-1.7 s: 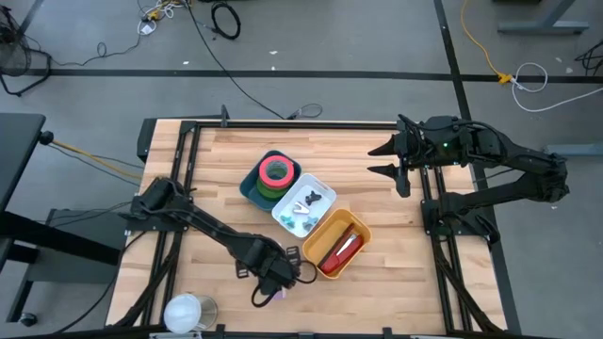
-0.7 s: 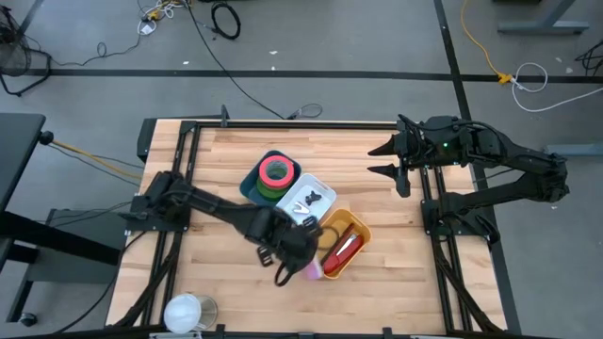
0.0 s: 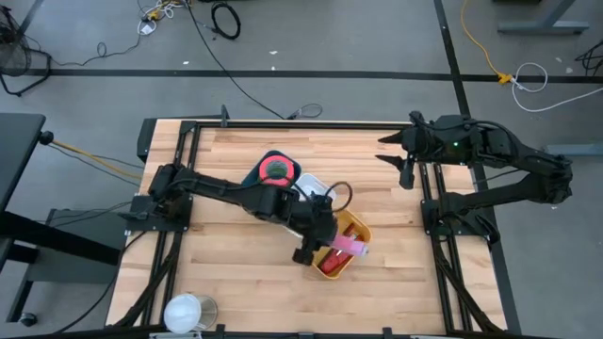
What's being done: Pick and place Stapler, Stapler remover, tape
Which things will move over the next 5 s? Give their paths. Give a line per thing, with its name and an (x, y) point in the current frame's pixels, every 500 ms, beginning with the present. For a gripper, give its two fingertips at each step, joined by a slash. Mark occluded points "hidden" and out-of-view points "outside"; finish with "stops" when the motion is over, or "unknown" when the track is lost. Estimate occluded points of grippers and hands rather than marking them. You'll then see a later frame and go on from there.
pink and white stapler: (343, 244) (342, 239) (341, 239) (340, 243) (338, 247) (343, 256) stops
robot's left gripper: (332, 234)/(329, 245) (335, 234)/(336, 243) (334, 246)/(338, 252) (334, 239)/(340, 243) (331, 241)/(339, 246) (330, 237)/(341, 245) (339, 240)/(348, 247) (338, 227)/(347, 236) (333, 192)/(341, 207) (318, 181)/(323, 199) (318, 198)/(322, 214)
robot's right gripper: (375, 157)/(378, 143) (376, 156)/(379, 141) (376, 156)/(379, 142) (377, 157)/(380, 143) (377, 157)/(380, 143) (377, 157)/(380, 143) (377, 157)/(380, 143) (377, 158)/(380, 144) (377, 173)/(377, 159) (380, 187)/(377, 173) (376, 206)/(372, 192)

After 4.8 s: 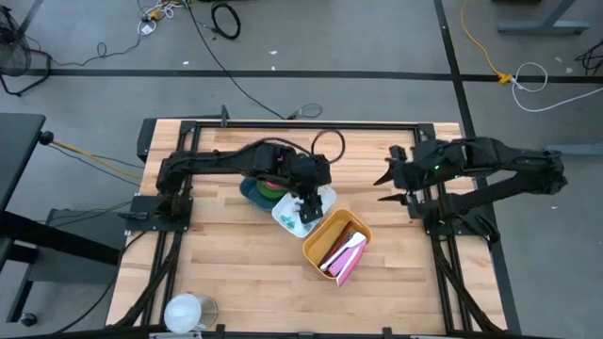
robot's left gripper: (316, 187)/(321, 204) (310, 204)/(314, 221) (298, 197)/(301, 209) stops
robot's right gripper: (379, 198)/(375, 184) (377, 225)/(371, 212) (371, 246)/(362, 231) (364, 257)/(349, 239) (361, 261)/(346, 244) (361, 262)/(346, 245) (360, 261)/(347, 246) (359, 258)/(346, 243) (355, 253)/(342, 237) stops

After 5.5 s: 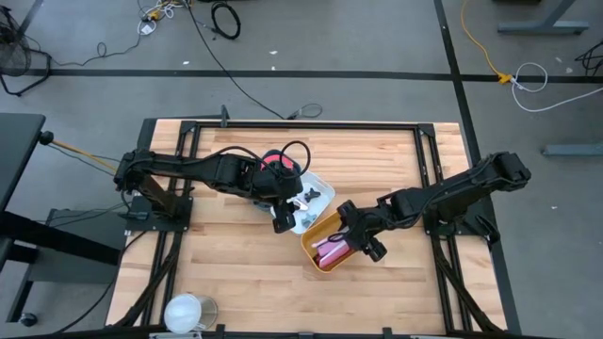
robot's left gripper: (296, 196)/(299, 208) (296, 196)/(299, 208) (296, 196)/(299, 208) (296, 198)/(298, 210) (292, 201)/(292, 202) (279, 190)/(279, 190) (276, 192)/(276, 192) (245, 195)/(245, 195) (230, 196)/(230, 196) (236, 199)/(236, 199) (240, 198)/(240, 198)
robot's right gripper: (350, 247)/(339, 231) (350, 248)/(340, 231) (345, 233)/(340, 215) (343, 220)/(342, 210) (342, 214)/(342, 212) (343, 211)/(343, 210) stops

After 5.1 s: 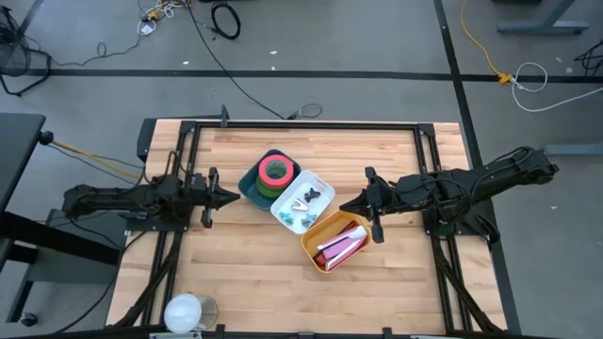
robot's right gripper: (340, 209)/(340, 208) (340, 209)/(340, 209) (338, 208)/(338, 207) (336, 204)/(336, 203) (334, 198)/(334, 197) (350, 202)/(350, 201) (364, 204)/(364, 203) (369, 201)/(369, 200) (375, 197)/(375, 196) (375, 199)/(375, 198) (376, 203)/(376, 202)

